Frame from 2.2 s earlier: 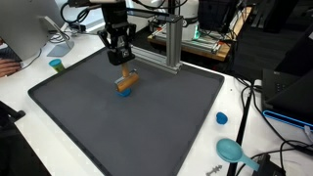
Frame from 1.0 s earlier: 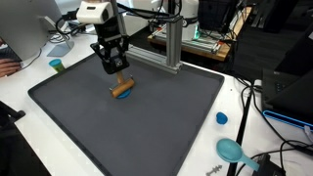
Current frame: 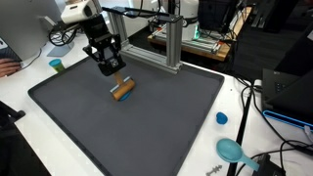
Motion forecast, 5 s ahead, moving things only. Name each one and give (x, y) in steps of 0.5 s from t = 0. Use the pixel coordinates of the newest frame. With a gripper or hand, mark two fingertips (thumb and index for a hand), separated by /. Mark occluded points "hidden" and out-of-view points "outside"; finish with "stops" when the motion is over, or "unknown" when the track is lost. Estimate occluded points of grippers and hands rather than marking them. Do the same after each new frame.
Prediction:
wooden roller with black grip block: (119, 80) (118, 79) (119, 79) (119, 80) (126, 83) (133, 87) (131, 85) (126, 82) (121, 79) (116, 79) (113, 79)
gripper: (109, 68)/(118, 63) (108, 68)/(116, 63) (108, 68)/(116, 63) (109, 68)/(117, 63) (113, 70)/(122, 65) (123, 76)/(131, 70) (113, 65)/(123, 59) (107, 64)/(116, 59) (113, 68)/(121, 62) (110, 69)/(118, 64) (105, 67)/(114, 63)

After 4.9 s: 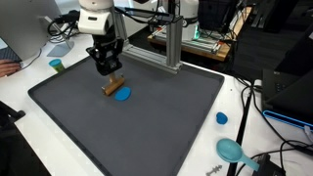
wooden roller with black grip block: (112, 79) (122, 78) (125, 82) (123, 85) (123, 85) (123, 85) (123, 85) (121, 84) (120, 83) (116, 81) (111, 77)
gripper: (106, 68)/(115, 63) (115, 65)/(124, 60) (118, 71)/(127, 65) (116, 73)/(124, 68) (117, 74)/(125, 68) (117, 74)/(126, 69) (116, 74)/(125, 68) (112, 72)/(121, 67) (112, 72)/(122, 67) (110, 71)/(120, 67) (107, 70)/(117, 66)

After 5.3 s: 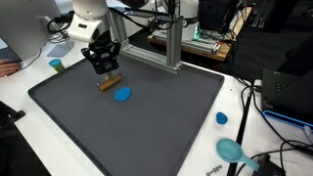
wooden roller with black grip block: (108, 75) (109, 62) (110, 38) (122, 32) (134, 27) (145, 23) (150, 22) (150, 23) (151, 25) (155, 24) (157, 23)
human hand: (14, 60)/(20, 64) (14, 60)/(20, 64) (14, 60)/(20, 64) (13, 58)/(19, 63) (10, 53)/(16, 58) (7, 47)/(13, 54) (6, 46)/(11, 52) stops
gripper: (102, 67)/(111, 64) (99, 51)/(111, 49) (100, 11)/(114, 11) (111, 13)/(123, 14) (132, 5)/(144, 6) outside outside (144, 1)/(152, 4) (144, 8)/(153, 10) (149, 6)/(158, 7) (149, 5)/(161, 6)

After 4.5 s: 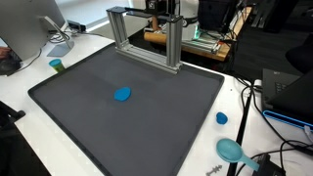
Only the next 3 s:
wooden roller with black grip block: (155, 24) (157, 23) (157, 15) (157, 18) (158, 25) stops
gripper: (149, 6)/(158, 7) (150, 6)/(161, 6) outside (143, 0)/outside (145, 10)/(163, 9) (145, 9)/(163, 8) outside

